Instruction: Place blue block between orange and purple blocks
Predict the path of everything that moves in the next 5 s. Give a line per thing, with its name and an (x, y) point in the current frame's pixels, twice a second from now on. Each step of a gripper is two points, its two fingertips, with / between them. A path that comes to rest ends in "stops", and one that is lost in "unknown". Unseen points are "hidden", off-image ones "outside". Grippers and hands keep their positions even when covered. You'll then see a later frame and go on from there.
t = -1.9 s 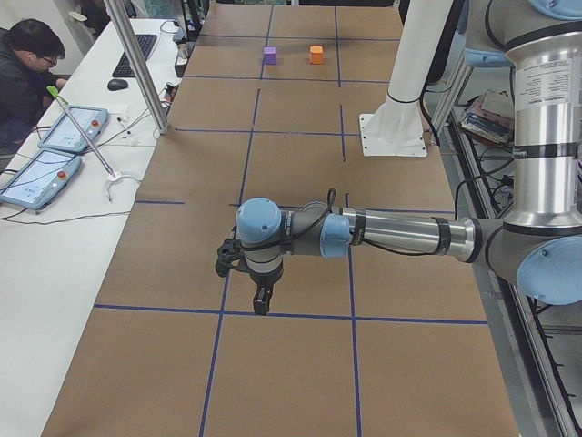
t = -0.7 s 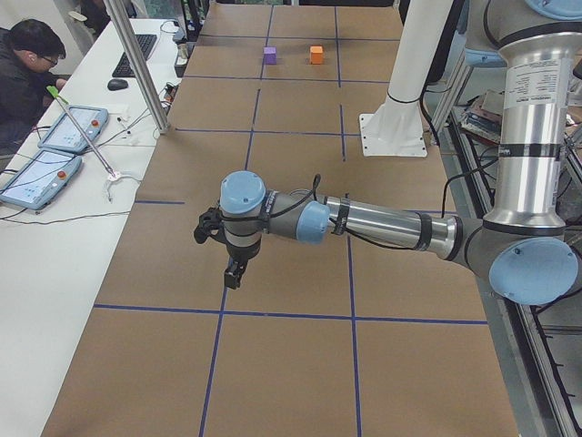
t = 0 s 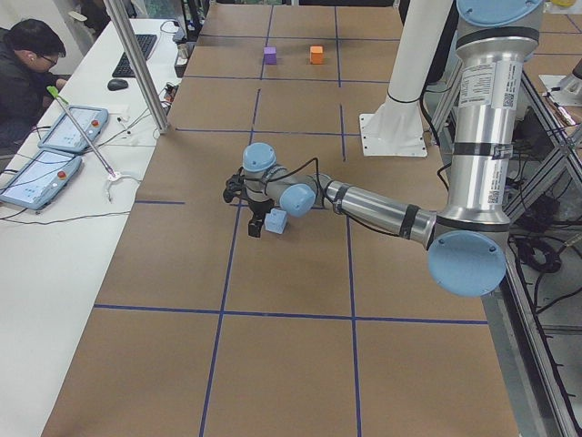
light blue block: (276, 221) (276, 221) (276, 221) (275, 217) (273, 209) (271, 200) (280, 165) (288, 130) (290, 125) stops
robot's left gripper: (256, 238)/(266, 216) (268, 224)/(275, 204) (273, 226)/(279, 207) (277, 231)/(283, 212) (276, 226)/(281, 212) (270, 203)/(272, 192) (279, 153)/(280, 144) (291, 134)/(291, 126) (292, 134)/(292, 121) (276, 133)/(277, 118) (243, 171)/(250, 153)

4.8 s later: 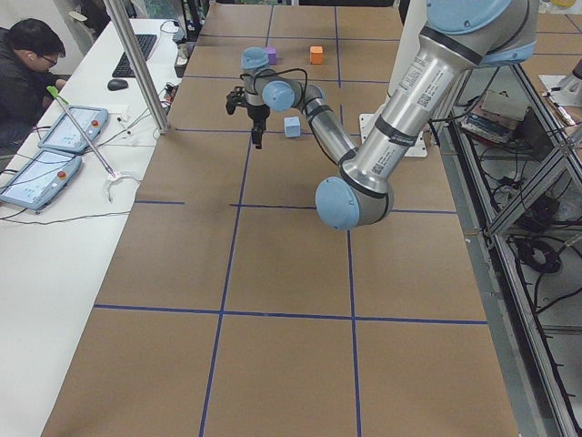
light blue block: (292, 127) (292, 127) (292, 127) (292, 127) (292, 127) (292, 127) (290, 124) (284, 114) (278, 103) (282, 59) (286, 56)
robot's left gripper: (258, 150)/(263, 134) (223, 208)/(235, 189) (243, 269)/(254, 242) (258, 289)/(268, 259) stops
robot's right gripper: (285, 10)/(282, 3) (279, 25)/(277, 18) (281, 51)/(279, 44) (290, 93)/(289, 83) (287, 118)/(286, 106) (289, 132)/(287, 120) (293, 138)/(291, 125) (288, 130)/(287, 122) (274, 97)/(274, 91) (284, 68)/(284, 62) (296, 58)/(296, 54)

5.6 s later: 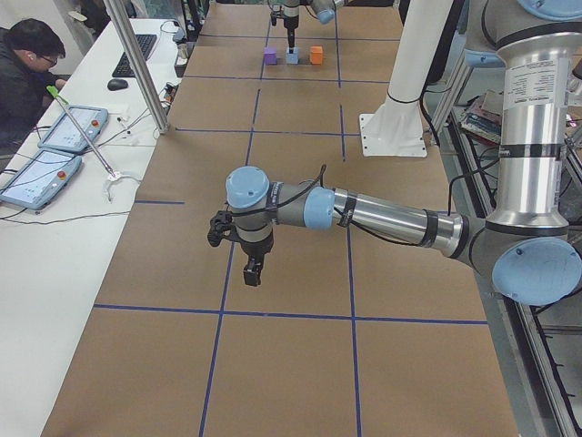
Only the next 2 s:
robot's left gripper: (257, 283)/(266, 254) (256, 284)/(265, 255) (256, 287)/(265, 258) (259, 296)/(269, 265) (260, 298)/(270, 268)
robot's right gripper: (295, 59)/(294, 51) (289, 42)/(288, 35) (291, 14)/(289, 6) stops

